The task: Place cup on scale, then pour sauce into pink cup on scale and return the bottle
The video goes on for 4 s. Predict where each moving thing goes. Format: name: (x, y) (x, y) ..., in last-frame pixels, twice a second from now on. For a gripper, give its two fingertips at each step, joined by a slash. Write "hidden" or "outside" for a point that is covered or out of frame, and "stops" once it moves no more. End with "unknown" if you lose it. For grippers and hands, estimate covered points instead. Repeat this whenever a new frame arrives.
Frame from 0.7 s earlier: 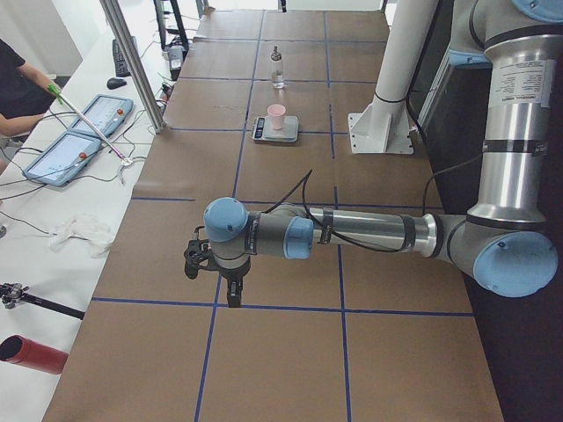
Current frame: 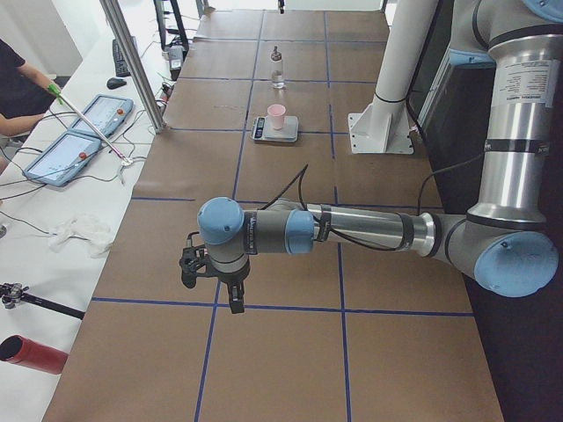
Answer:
robot's left gripper: (239, 306)/(238, 273) (239, 313)/(240, 280) (236, 319)/(241, 286) (239, 328)/(244, 296) (243, 324)/(248, 291) (243, 315)/(248, 282) stops
robot's right gripper: (286, 15)/(284, 9) (284, 15)/(282, 9) (279, 13)/(276, 6) (276, 14)/(273, 6) (276, 14)/(273, 7) (276, 15)/(274, 8) (276, 16)/(274, 8) stops

